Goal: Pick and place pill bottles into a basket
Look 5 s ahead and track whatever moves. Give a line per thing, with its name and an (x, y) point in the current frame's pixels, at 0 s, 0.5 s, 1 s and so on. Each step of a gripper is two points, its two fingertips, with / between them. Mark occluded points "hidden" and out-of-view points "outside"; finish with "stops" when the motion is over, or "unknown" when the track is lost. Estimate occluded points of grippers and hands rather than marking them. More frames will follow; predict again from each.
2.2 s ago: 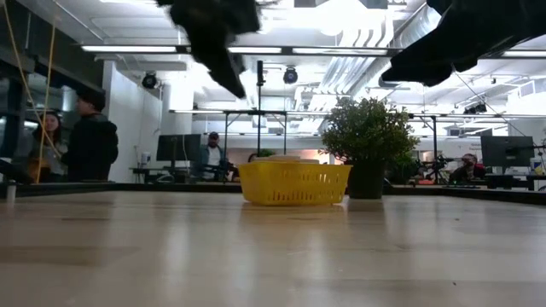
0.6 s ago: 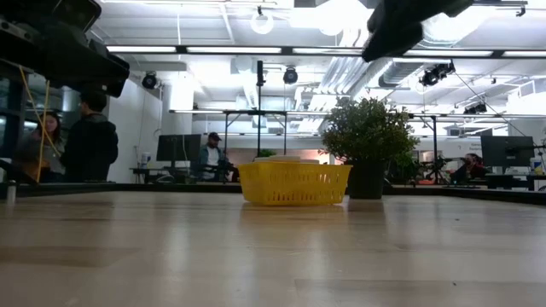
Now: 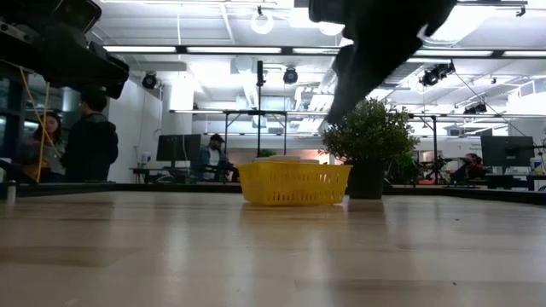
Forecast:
robot's right gripper: (337, 108)/(328, 120) (513, 116)/(476, 134) outside/(518, 135) outside/(532, 158) outside outside outside outside outside outside outside

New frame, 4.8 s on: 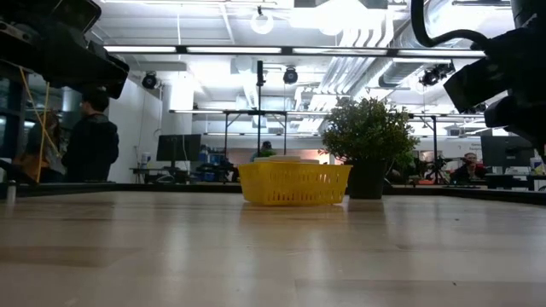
amber pill bottle with white cap: hidden (543, 184) (538, 181) (538, 182) (525, 178) (459, 153) (393, 127) (336, 107) (317, 108) (315, 119) (313, 129)
robot's right gripper: outside outside outside outside/(538, 204) outside/(542, 205) outside/(514, 201) (407, 136)/(393, 142) (323, 113)/(318, 119) (308, 114)/(303, 120) (307, 126)/(303, 130) (305, 136)/(301, 139)

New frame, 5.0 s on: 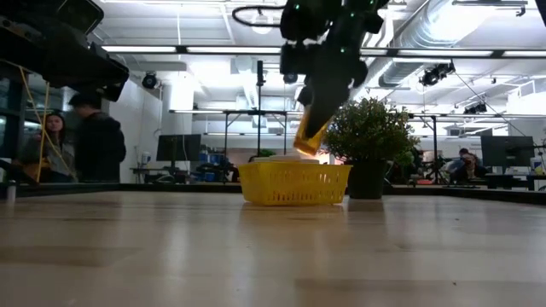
amber pill bottle with white cap: (313, 129) (321, 143) (329, 157) (328, 157) (324, 171) (320, 179) stops
robot's right gripper: (305, 136)/(301, 139) (317, 150)/(312, 152) (324, 163)/(318, 164) (325, 164)/(319, 165) (328, 165)/(323, 166) (335, 164)/(328, 164) (289, 119)/(285, 123) (295, 132)/(286, 132) (296, 132)/(292, 133) (299, 148)/(292, 148) (295, 162)/(285, 161)

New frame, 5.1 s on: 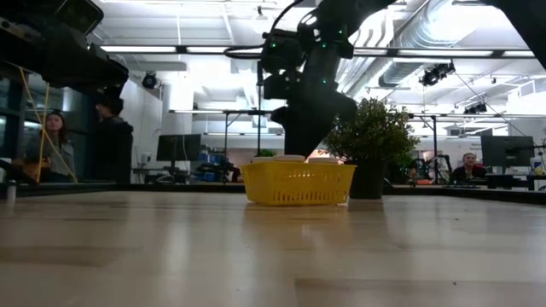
amber pill bottle with white cap: (322, 179) (327, 179) (331, 178) (332, 177) (332, 178) (332, 178) stops
yellow plastic basket: (298, 183) (299, 183) (300, 183) (300, 183) (301, 183) (301, 183) (302, 183) (304, 183) (307, 183) stops
amber pill bottle with white cap: (299, 184) (301, 184) (302, 184) (303, 184) (303, 184) (303, 184) (304, 184) (307, 183) (309, 183) stops
robot's right gripper: (296, 162)/(286, 162) (296, 173)/(288, 172) (300, 183)/(290, 182) (300, 186)/(291, 185) (300, 187)/(290, 185) (299, 187)/(293, 185) (311, 189)/(300, 187) (313, 190)/(301, 188) (311, 190)/(301, 188) (312, 190)/(303, 188) (315, 188)/(306, 186)

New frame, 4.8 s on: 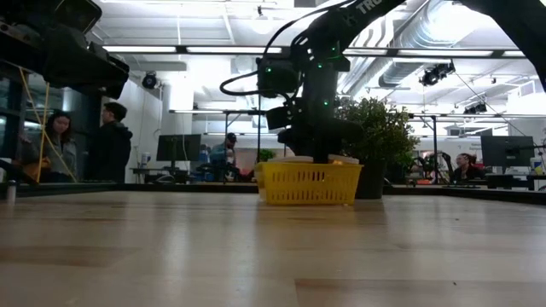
amber pill bottle with white cap: (311, 182) (307, 173) (304, 164) (301, 162) (299, 179) (299, 179) (299, 179) (298, 179) (296, 179) stops
robot's left gripper: (126, 78)/(120, 75) (126, 78)/(120, 75) (126, 78)/(120, 75) (137, 82)/(133, 80) (136, 83)/(132, 81) (134, 89)/(129, 87) stops
robot's right gripper: (313, 190)/(304, 188) (304, 172)/(296, 171) (304, 155)/(296, 155) (303, 145)/(296, 147) (309, 148)/(303, 148) (314, 163)/(307, 163) (317, 177)/(310, 177) (317, 176)/(306, 177) (311, 176)/(302, 176) stops

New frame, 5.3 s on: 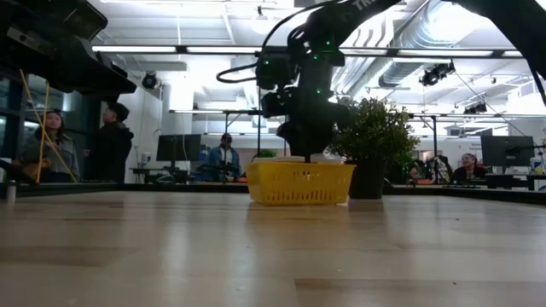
robot's right gripper: (303, 174)/(294, 175) (303, 175)/(294, 175) (302, 175)/(294, 175) (303, 175)/(294, 175) (301, 179)/(292, 178) (301, 189)/(294, 187) (301, 190)/(296, 188) (300, 180)/(296, 179) (302, 179)/(301, 179) (303, 179)/(300, 179) (307, 174)/(302, 172)

